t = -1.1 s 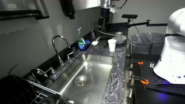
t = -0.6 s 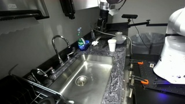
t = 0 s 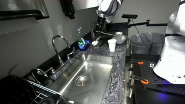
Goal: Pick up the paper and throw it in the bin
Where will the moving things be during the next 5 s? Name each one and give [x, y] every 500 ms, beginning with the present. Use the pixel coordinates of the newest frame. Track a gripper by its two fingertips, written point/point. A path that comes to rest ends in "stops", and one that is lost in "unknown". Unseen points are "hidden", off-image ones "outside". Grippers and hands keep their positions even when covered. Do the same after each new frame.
crumpled white paper: [95, 43] [95, 43] [95, 43] [95, 43] [95, 43] [95, 43] [95, 43] [95, 43] [95, 43] [96, 42] [98, 40]
gripper: [100, 31]/[97, 34] [100, 31]/[97, 34] [100, 33]/[97, 36] [101, 36]/[97, 39] [100, 37]/[97, 40] [99, 39]/[95, 42] [98, 41]/[94, 43] [99, 41]/[95, 44] [98, 42]/[94, 44] [97, 42]/[96, 43] [99, 39]/[99, 39]

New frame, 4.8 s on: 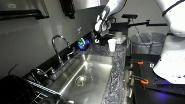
crumpled white paper: [97, 41] [101, 37] [104, 36] [107, 36] [109, 38] hidden hidden hidden hidden hidden hidden
gripper: [98, 41]/[98, 41] [101, 37]/[101, 37] [105, 35]/[105, 35] [108, 35]/[108, 35] [109, 37]/[109, 37] [109, 37]/[109, 37] [109, 37]/[109, 38] [111, 37]/[107, 38] [110, 34]/[105, 35] [103, 34]/[98, 36] [100, 36]/[94, 38]

